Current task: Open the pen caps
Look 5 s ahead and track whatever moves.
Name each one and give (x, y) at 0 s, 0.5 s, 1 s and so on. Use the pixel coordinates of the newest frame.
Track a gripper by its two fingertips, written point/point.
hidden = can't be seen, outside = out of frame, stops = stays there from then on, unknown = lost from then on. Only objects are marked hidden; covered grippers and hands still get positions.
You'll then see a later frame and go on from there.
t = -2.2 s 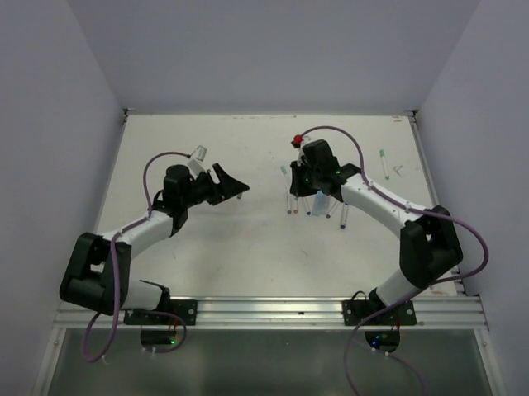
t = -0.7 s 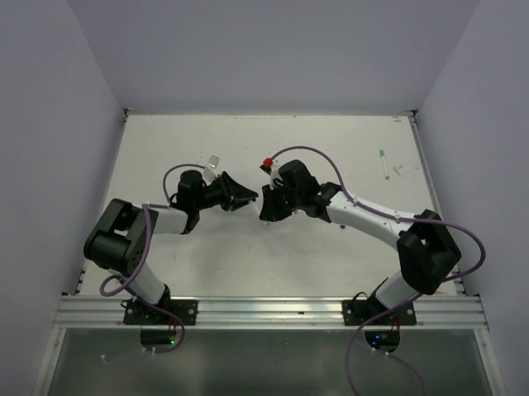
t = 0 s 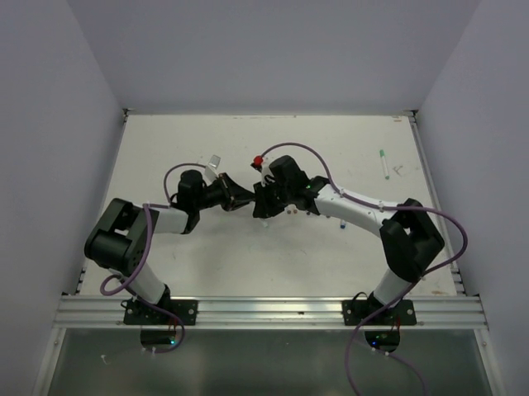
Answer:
white pen with pale green ends: (258, 212) hidden hidden hidden hidden (263, 223) (298, 205) (310, 206) (318, 205) (343, 196) (357, 211)
robot's left gripper: (257, 197)/(258, 196) (253, 186)/(254, 185) (251, 182)/(252, 181) (246, 182)/(247, 181) (244, 179)/(245, 178) (221, 153)/(222, 152) (190, 190)/(192, 189) (185, 204)/(188, 202) (182, 207)/(187, 202) (195, 196)/(206, 188) (238, 208)/(249, 205)
robot's right gripper: (255, 215)/(257, 213) (258, 201)/(259, 200) (254, 200)/(255, 199) (251, 199)/(253, 198) (250, 196)/(251, 195) (259, 224)/(260, 224) (295, 205)/(297, 204) (307, 206)/(308, 206) (308, 206)/(310, 206) (342, 199)/(344, 199) (357, 215)/(358, 215)

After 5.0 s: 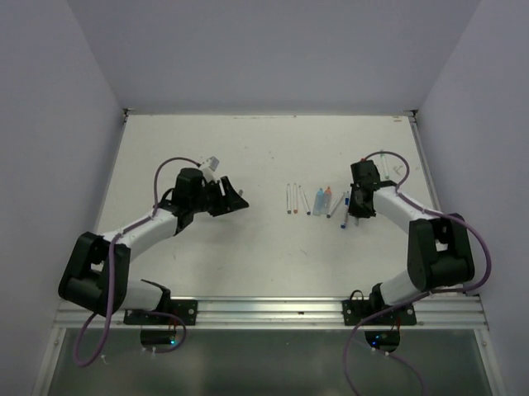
white pen with green ends: (384, 165) (384, 165) (384, 165) hidden (384, 165) (384, 165) (382, 165) (360, 161) (285, 203) (269, 213) (263, 216)
green pen cap: (382, 153) (382, 153) (382, 153) hidden hidden hidden (382, 153) hidden (271, 193) (260, 200) (255, 203)
robot's left gripper: (237, 207)/(247, 204) (242, 204)/(253, 202) (243, 203)/(253, 202) (243, 206)/(253, 205) (243, 209)/(253, 209) (243, 212)/(254, 211) (243, 211)/(253, 210) (238, 204)/(250, 203) (242, 205)/(254, 202) (251, 206)/(261, 200) (255, 204)/(261, 198)
robot's right gripper: (356, 215)/(358, 215) (353, 215)/(355, 215) (352, 208)/(358, 209) (357, 164)/(385, 169) (377, 174)/(400, 181) (373, 169)/(395, 177) (384, 173)/(386, 173) (368, 174)/(368, 174) (286, 212)/(287, 212) (272, 222)/(273, 222) (266, 225)/(267, 225)

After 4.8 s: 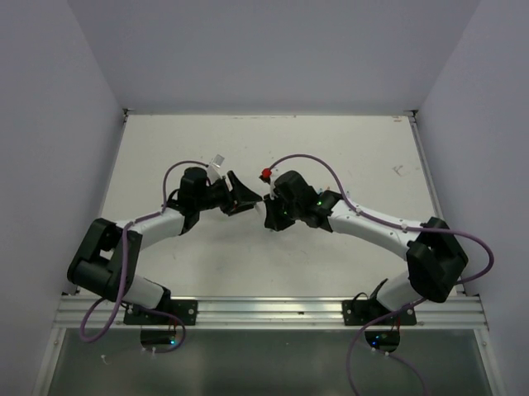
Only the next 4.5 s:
white pen with green ends: (264, 216) (263, 217) hidden hidden hidden (361, 217) (357, 218) stops
green pen cap: (255, 203) hidden hidden hidden hidden hidden hidden (207, 208) (207, 208) hidden
robot's left gripper: (253, 205)/(261, 198) (258, 200)/(259, 200) (258, 202)/(259, 202) (249, 190)/(250, 190) (210, 205)/(211, 204) (199, 214)/(200, 214) (196, 215)/(198, 213) (190, 213)/(194, 208) (192, 207)/(198, 199) (215, 211)/(225, 202)
robot's right gripper: (267, 224)/(268, 224) (266, 225)/(267, 224) (258, 219)/(259, 219) (277, 215)/(279, 213) (332, 190)/(334, 190) (361, 214)/(364, 215) (356, 217)/(359, 217) (353, 217)/(357, 218) (349, 214)/(361, 216) (342, 205)/(370, 210)

